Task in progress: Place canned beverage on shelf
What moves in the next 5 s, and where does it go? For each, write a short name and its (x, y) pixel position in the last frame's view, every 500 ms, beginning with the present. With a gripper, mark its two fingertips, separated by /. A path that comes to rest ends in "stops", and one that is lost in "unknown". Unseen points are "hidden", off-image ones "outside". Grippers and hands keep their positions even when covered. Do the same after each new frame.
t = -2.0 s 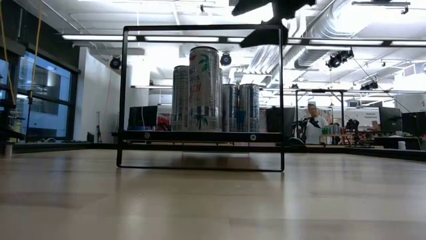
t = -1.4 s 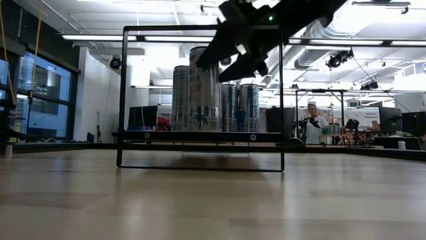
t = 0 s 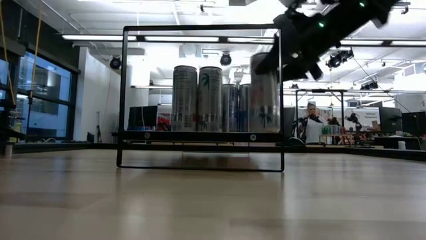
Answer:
tall silver can with palm tree print: (264, 93) (244, 97) (238, 99) (238, 99) (238, 99) (237, 99) (235, 99) stops
robot's right gripper: (256, 72)/(266, 80) (235, 76)/(249, 81) (227, 83)/(242, 86) (228, 84)/(243, 88) (228, 85)/(243, 88) (228, 87)/(243, 92) (226, 86)/(249, 93) (223, 77)/(244, 86) (234, 53)/(251, 63) outside/(266, 6) outside

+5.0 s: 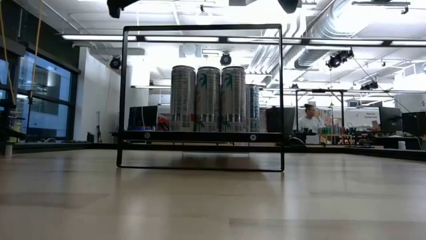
orange Fanta can: hidden hidden hidden hidden hidden hidden hidden hidden hidden (171, 41) (182, 81)
robot's left gripper: outside outside outside outside outside outside outside outside outside (165, 40)/(166, 32) (179, 78)/(176, 75)
robot's right gripper: outside outside outside/(256, 15) outside/(260, 23) outside/(260, 22) outside/(261, 23) outside/(261, 23) outside/(261, 24) outside/(260, 18) outside/(264, 5) outside/(264, 9)

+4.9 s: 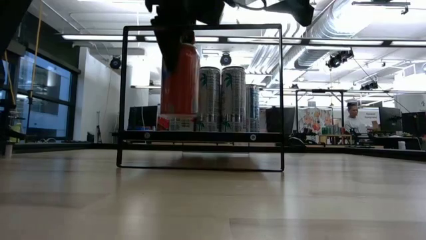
orange Fanta can: (180, 81) (191, 84) (196, 94) (199, 96) stops
robot's left gripper: (177, 74)/(174, 71) (187, 79)/(184, 75) (190, 87)/(190, 85) (194, 89)/(193, 87) (193, 90)/(193, 87) (193, 90)/(193, 86) (190, 64)/(189, 55) outside outside outside outside
robot's right gripper: outside/(264, 9) outside/(264, 9) outside/(264, 9) outside/(264, 10) outside/(264, 10) outside/(264, 10) outside/(264, 11) outside/(266, 19) (255, 31)/(276, 67) (223, 61)/(225, 64) (208, 85)/(209, 85)

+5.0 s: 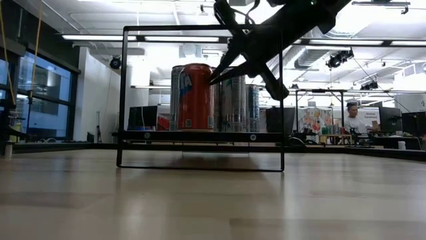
orange Fanta can: (197, 97) (196, 98) (195, 98) (195, 101) (195, 101) (195, 101) (184, 101) (179, 101) stops
robot's right gripper: (208, 85)/(209, 85) (208, 86)/(208, 86) (192, 93)/(192, 93) (190, 92)/(190, 92) (195, 90)/(195, 90) (214, 103)/(214, 103) (199, 97)/(199, 97) (196, 99)/(196, 99) (191, 87)/(191, 87) outside outside

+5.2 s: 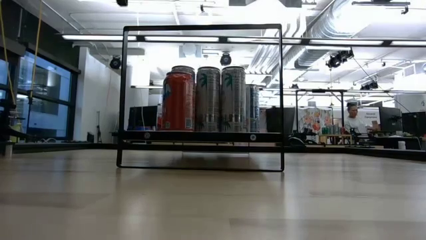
orange Fanta can: hidden hidden hidden hidden hidden hidden hidden hidden hidden (277, 53) (266, 67)
robot's right gripper: outside outside outside outside outside outside outside outside outside (278, 25)/(296, 44) (250, 74)/(269, 87)

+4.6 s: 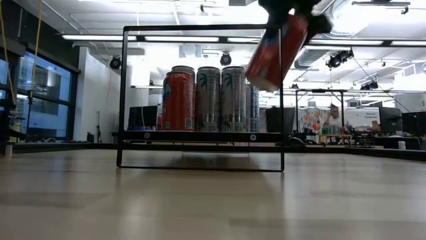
orange Fanta can: (277, 53) (263, 70) (250, 88) hidden hidden hidden hidden hidden (357, 15) (305, 5) (273, 1)
robot's right gripper: (271, 40)/(289, 56) (247, 79)/(266, 91) (238, 79)/(261, 95) (216, 65)/(245, 90) (291, 58)/(306, 69) outside outside outside (419, 80)/outside outside/(305, 21) outside/(263, 15)

